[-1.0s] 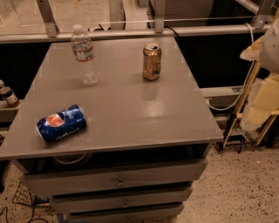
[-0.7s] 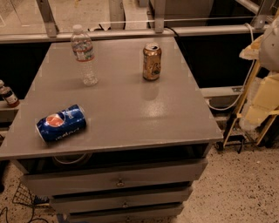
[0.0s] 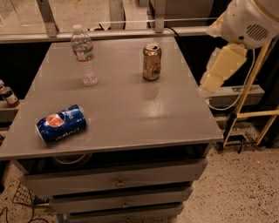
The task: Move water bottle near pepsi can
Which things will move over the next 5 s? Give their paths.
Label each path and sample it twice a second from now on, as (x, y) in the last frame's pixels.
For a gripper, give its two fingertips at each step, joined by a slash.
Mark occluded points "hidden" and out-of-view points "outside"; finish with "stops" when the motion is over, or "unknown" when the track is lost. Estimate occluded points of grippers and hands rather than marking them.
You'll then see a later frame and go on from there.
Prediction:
clear plastic water bottle: (85, 56) (85, 56) (85, 56) (85, 56) (85, 56) (85, 56) (85, 56) (85, 56) (85, 56) (81, 57) (75, 54)
robot gripper with yellow fingers: (204, 95)/(204, 84) (176, 82)/(178, 71) (165, 76)/(167, 66) (143, 71)/(146, 59) (105, 63)/(110, 51) (87, 64)/(93, 50) (70, 65)/(77, 49) (68, 61)/(76, 45) (65, 57)/(75, 40) (65, 50)/(70, 43) (60, 47)/(64, 41)

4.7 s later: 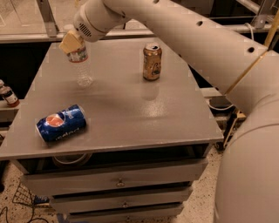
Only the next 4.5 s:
clear plastic water bottle: (78, 57) (73, 53) (72, 60) (73, 70) (74, 79) (74, 80) (74, 81) (75, 80) (78, 80) (79, 80)
robot gripper with yellow fingers: (63, 49)/(67, 43) (59, 47)/(63, 40) (56, 54)/(61, 47) (56, 65)/(60, 57) (57, 74)/(61, 66) (57, 75)/(61, 68) (56, 76)/(61, 68) (55, 79)/(61, 67) (52, 90)/(64, 65) (60, 90)/(70, 65)

